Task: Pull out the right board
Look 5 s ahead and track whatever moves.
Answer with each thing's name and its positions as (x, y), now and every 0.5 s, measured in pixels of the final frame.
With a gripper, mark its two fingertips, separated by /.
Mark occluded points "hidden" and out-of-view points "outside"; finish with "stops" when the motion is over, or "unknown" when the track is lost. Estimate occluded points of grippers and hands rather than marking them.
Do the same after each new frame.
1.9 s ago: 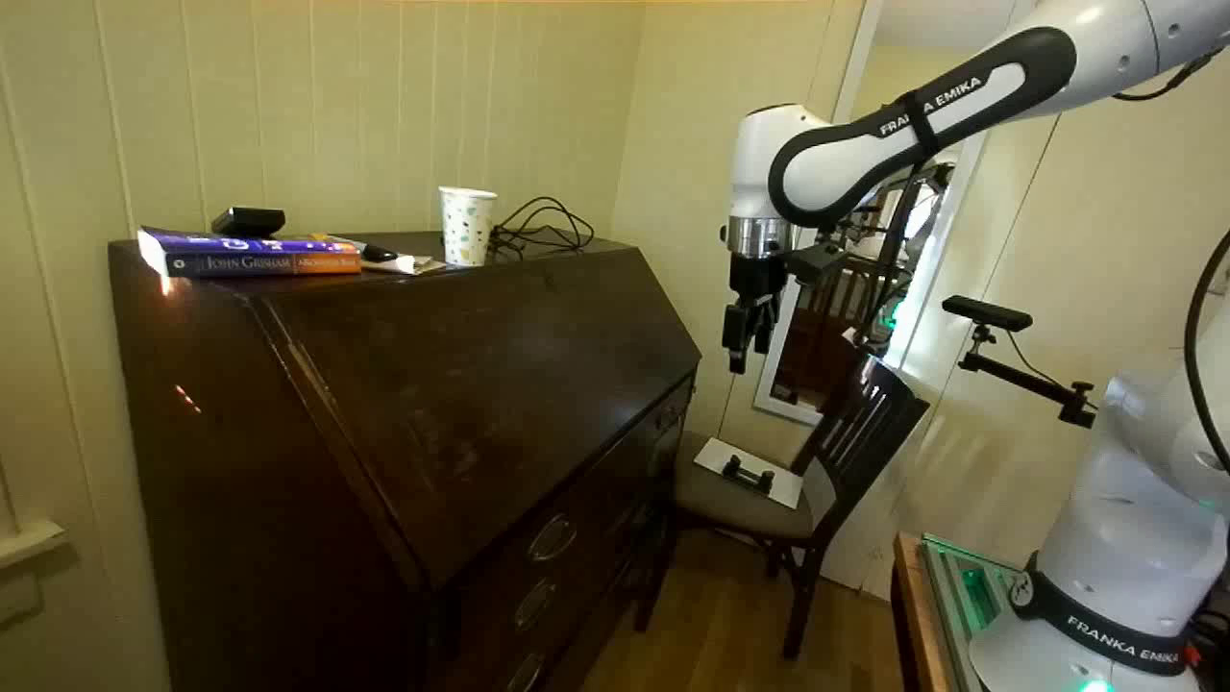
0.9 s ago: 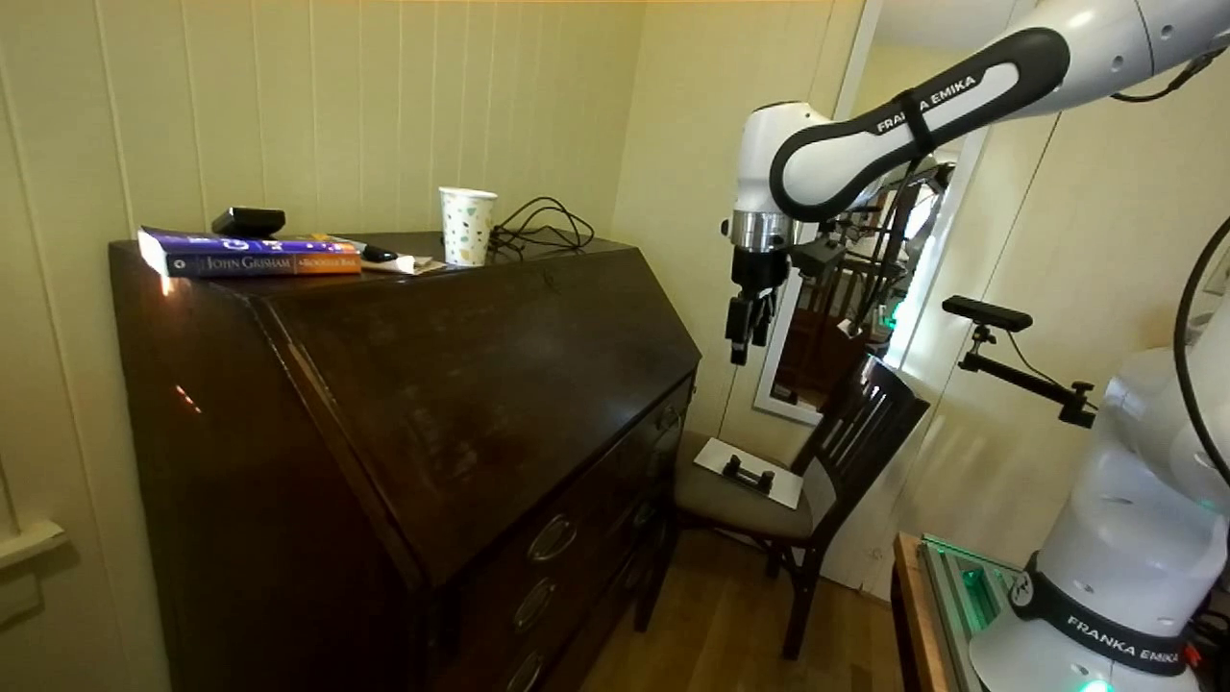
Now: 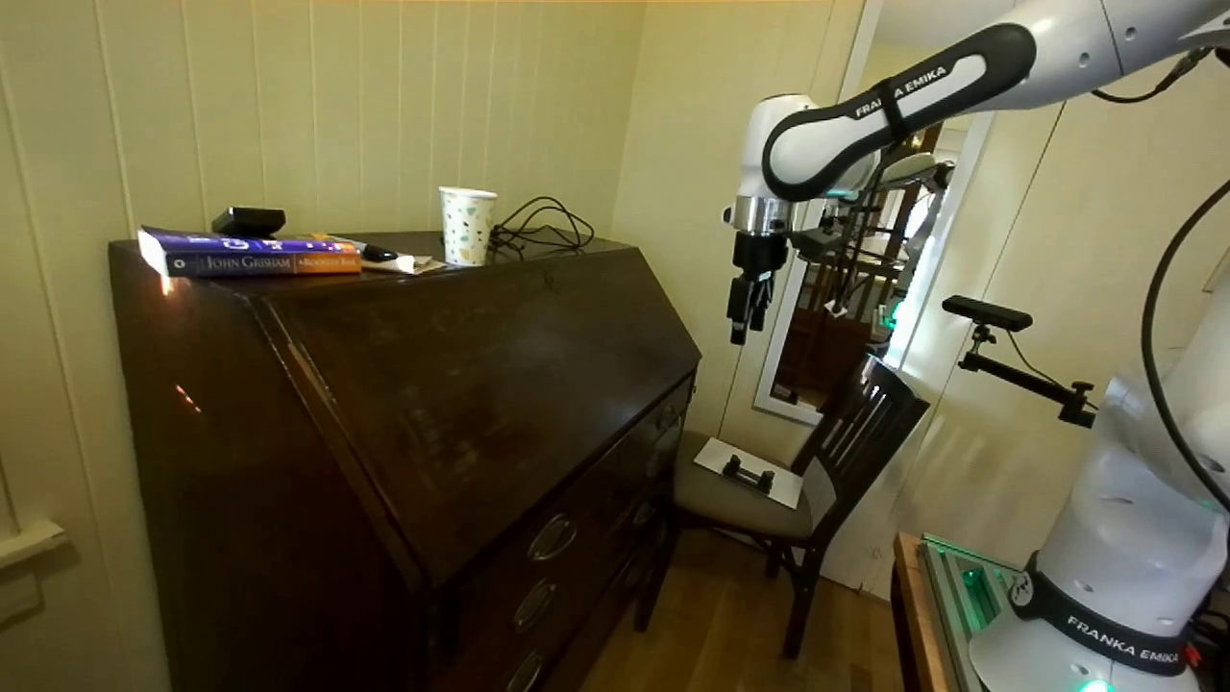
gripper: (757, 329)/(739, 343) (768, 308)/(754, 314) (765, 302)/(752, 310) (767, 308)/(754, 313) (774, 307)/(766, 311) (765, 305)/(756, 315) (767, 318)/(756, 327) (779, 342)/(770, 348) (772, 354)/(761, 362) stops

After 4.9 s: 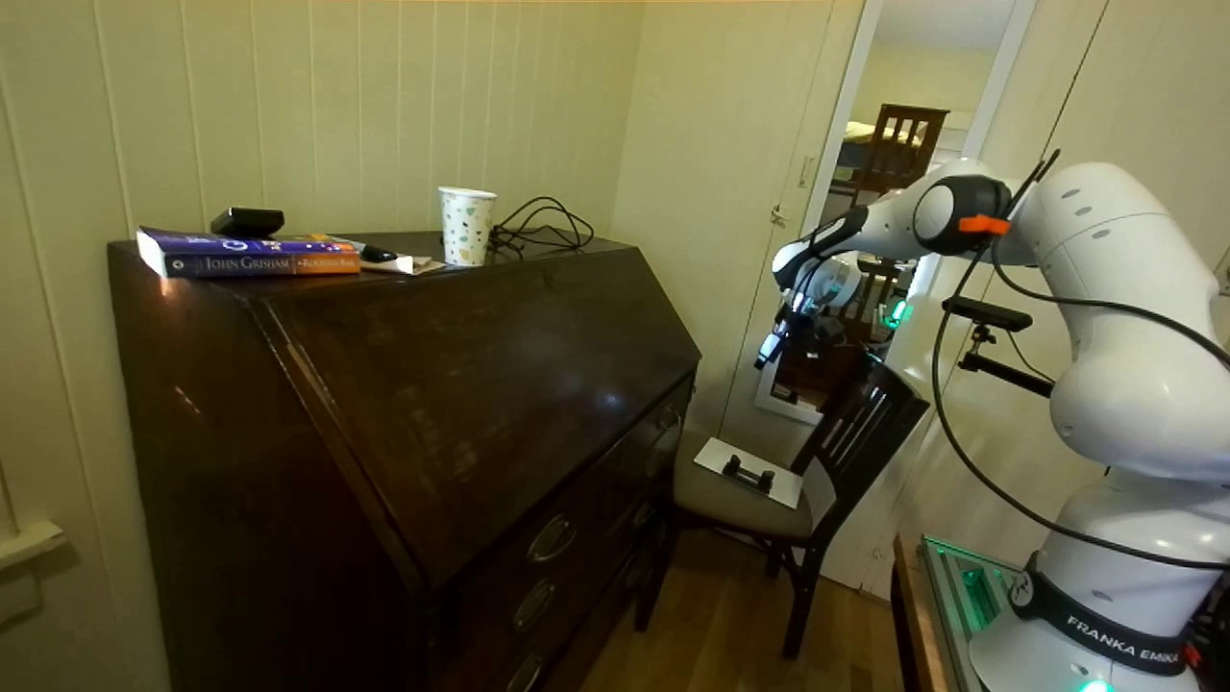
gripper: (772, 361)/(760, 368) (774, 368)/(762, 375) (762, 374)/(750, 382) (760, 375)/(748, 383) (752, 375)/(741, 384) (746, 379)/(735, 389) (734, 383)/(723, 392) (719, 383)/(709, 392) (722, 377)/(713, 388) (721, 378)/(713, 389) (714, 383)/(705, 395)

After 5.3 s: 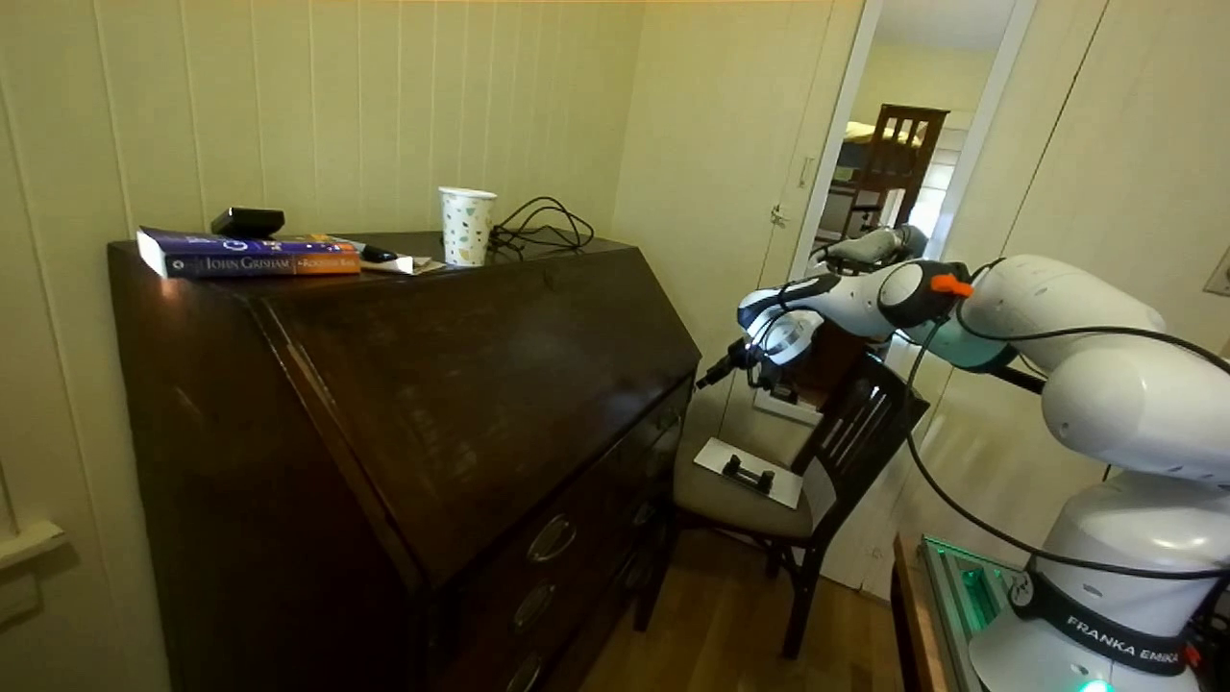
gripper: (711, 375)/(701, 387) (710, 376)/(701, 386) (704, 388)/(695, 397) (697, 393)/(694, 397) (698, 394)/(696, 397) (711, 397)/(709, 400) (732, 402)/(730, 406) (789, 377)/(782, 389) (787, 354)/(780, 367) (780, 358)/(774, 368) (770, 362)/(764, 372)

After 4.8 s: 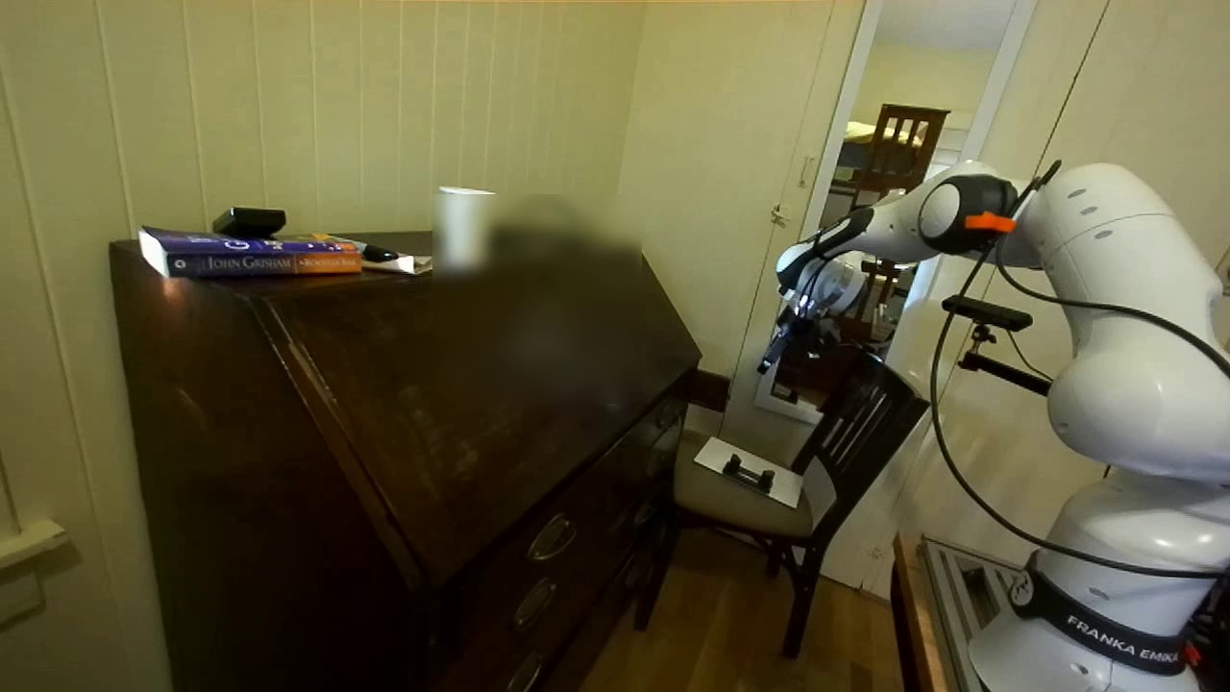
gripper: (769, 362)/(763, 373) (755, 362)/(749, 373) (731, 362)/(723, 373) (736, 365)/(728, 375) (730, 374)/(723, 383) (721, 377)/(715, 384) (722, 380)/(720, 383) (728, 384)/(725, 386) (734, 386)/(732, 388) (743, 389)/(740, 392) (767, 393)/(760, 400)

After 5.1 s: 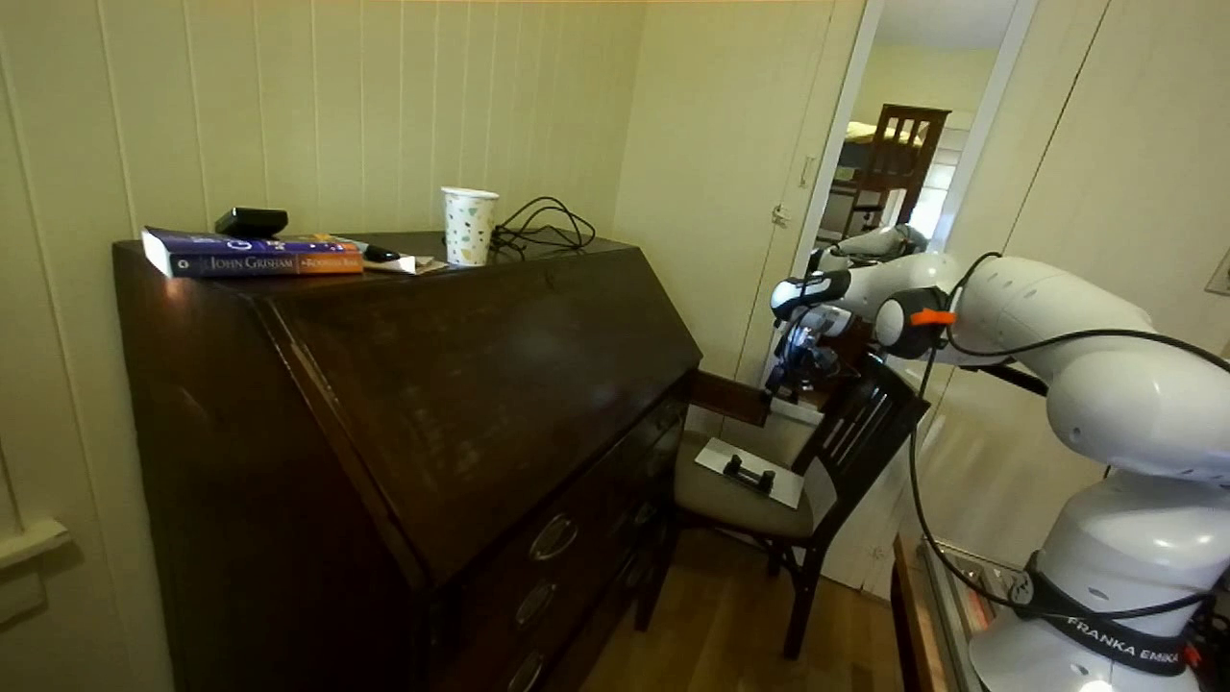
gripper: (775, 394)/(768, 401) (777, 385)/(773, 391) (777, 361)/(773, 369) (751, 371)/(743, 380) (746, 373)/(737, 382) (734, 382)/(728, 394) (739, 378)/(730, 389) (750, 385)/(741, 394) (753, 383)/(741, 392) (755, 381)/(742, 389) (753, 397)/(748, 402)

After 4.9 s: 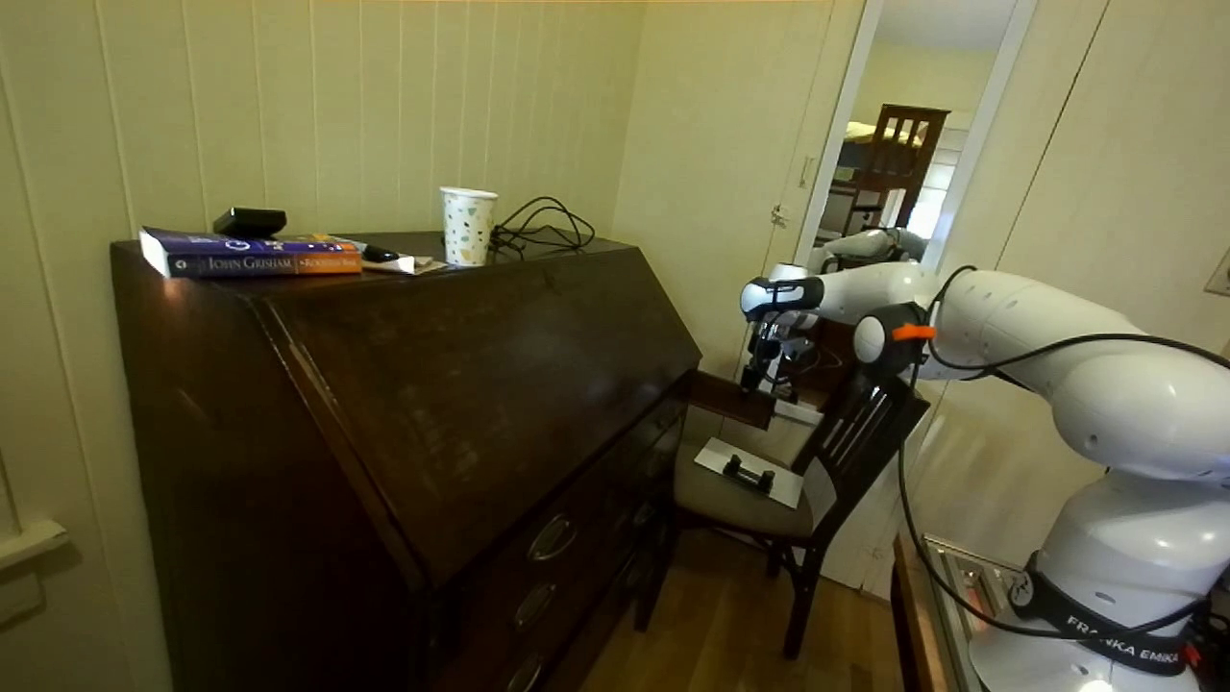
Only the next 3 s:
gripper: (754, 394)/(747, 399) (752, 399)/(749, 402) (753, 400)/(751, 402) (755, 401)/(752, 403) (798, 424)/(792, 429) (809, 404)/(801, 413) (795, 364)/(791, 371)

